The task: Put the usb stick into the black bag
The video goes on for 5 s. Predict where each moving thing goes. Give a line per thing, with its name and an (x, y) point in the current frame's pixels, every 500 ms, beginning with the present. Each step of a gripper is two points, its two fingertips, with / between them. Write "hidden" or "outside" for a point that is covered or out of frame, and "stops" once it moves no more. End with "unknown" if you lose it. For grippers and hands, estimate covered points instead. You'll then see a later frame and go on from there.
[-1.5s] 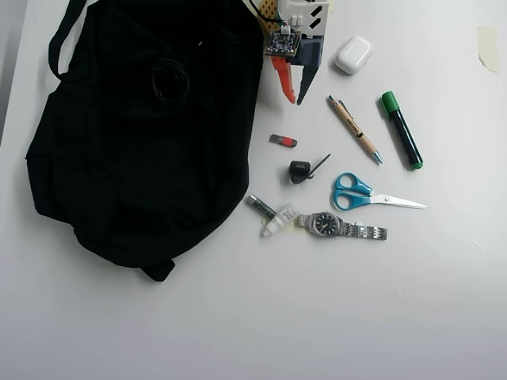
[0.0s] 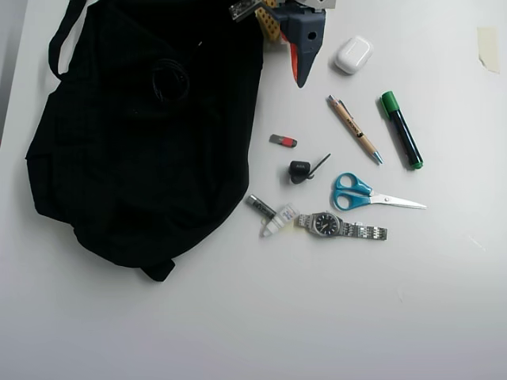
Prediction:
red and grey usb stick: (284, 141) (284, 141) (284, 141) (284, 141) (284, 141) (284, 141) (284, 141) (284, 141) (283, 142) (282, 145) (268, 148)
robot gripper: (299, 84)/(301, 87) (285, 94)/(287, 100) (288, 127)/(291, 136) (293, 125)/(298, 142) (286, 133)/(289, 152) (288, 127)/(292, 146) (285, 128)/(288, 147) (286, 129)/(288, 149) (286, 134)/(288, 152) (287, 139)/(288, 154) (275, 144)/(276, 152)

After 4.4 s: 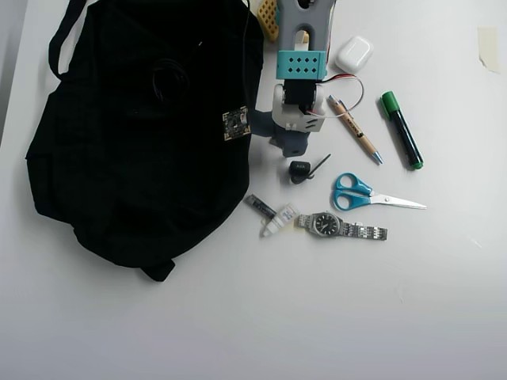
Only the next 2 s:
red and grey usb stick: (283, 143) (280, 150) (220, 139) (190, 122) (159, 105)
robot gripper: (287, 138)/(288, 154) (287, 146)/(288, 154) (227, 138)/(226, 148) (252, 110)/(253, 117) (276, 82)/(281, 85)

